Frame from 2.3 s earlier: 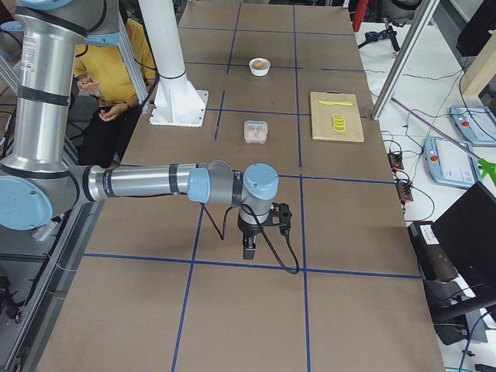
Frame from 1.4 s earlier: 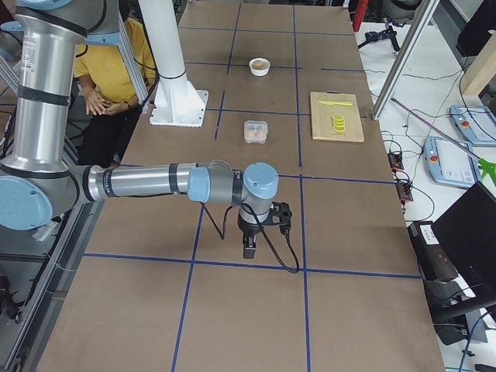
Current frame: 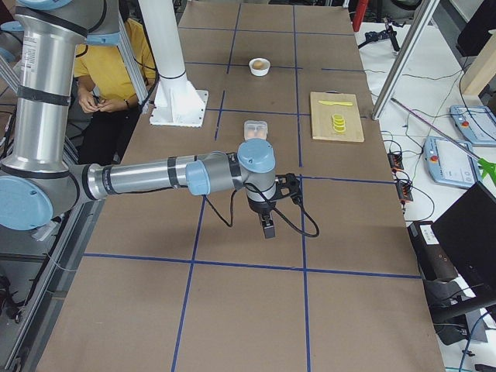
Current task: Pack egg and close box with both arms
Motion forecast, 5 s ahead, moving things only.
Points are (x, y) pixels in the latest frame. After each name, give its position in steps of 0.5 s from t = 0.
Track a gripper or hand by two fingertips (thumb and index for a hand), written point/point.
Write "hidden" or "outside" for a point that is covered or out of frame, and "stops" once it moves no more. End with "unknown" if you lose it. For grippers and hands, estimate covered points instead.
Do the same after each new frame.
hand on the left: (95, 101)/(98, 109) (97, 101)/(100, 109) (96, 102)/(100, 110) (95, 95)/(96, 101) (93, 77)/(89, 78) (91, 61)/(82, 58) (91, 61)/(82, 58) (91, 64)/(83, 62) (94, 83)/(92, 86) (97, 103)/(100, 110) (97, 105)/(101, 113)
robot's left gripper: outside outside (286, 13)/(280, 15) (272, 38)/(270, 40) (265, 51)/(265, 55) (261, 60)/(263, 66) (261, 61)/(261, 67) (260, 60)/(260, 66) (259, 61)/(259, 67) (257, 62)/(257, 68) (256, 63)/(256, 70)

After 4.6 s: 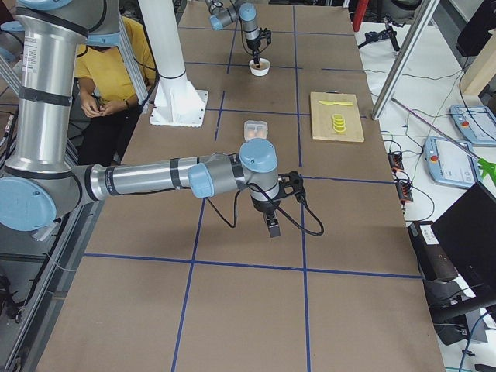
brown egg: (259, 65) (259, 65) (259, 65) (258, 65) (259, 65) (265, 64) (271, 62) (272, 69) (268, 86) (263, 103) (262, 112)
robot's left gripper: (257, 62)/(257, 69) (256, 64)/(256, 70) (255, 64)/(255, 70) (255, 66)/(255, 71) (256, 67)/(255, 72) (261, 62)/(260, 67) (270, 60)/(267, 64) (277, 65)/(270, 68) (276, 81)/(267, 84) (267, 103)/(258, 106) (259, 115)/(250, 118)

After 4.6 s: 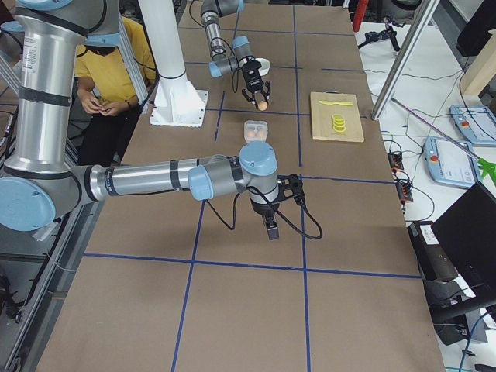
brown egg: (263, 105) (262, 113) (261, 121) (260, 128) (260, 128) (260, 128) (260, 128) (260, 128) (260, 128) (260, 128) hidden
robot's left gripper: (266, 106)/(257, 109) (259, 115)/(250, 118) (258, 117)/(249, 120) (258, 117)/(246, 121) (261, 116)/(248, 119) (273, 105)/(257, 110) (289, 82)/(274, 87) (309, 36)/(298, 45) (310, 6)/(305, 17) outside/(294, 2) outside

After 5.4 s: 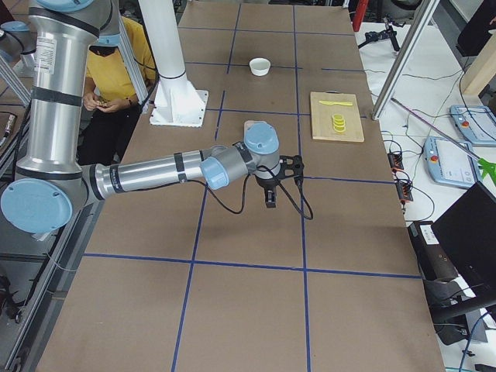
robot's right gripper: (272, 185)/(272, 206) (269, 161)/(268, 163) (263, 132)/(263, 133) (259, 121)/(259, 122) (266, 129)/(266, 130) (279, 154)/(279, 156) (277, 198)/(278, 203) (261, 235)/(262, 242) (260, 231)/(263, 252) stops

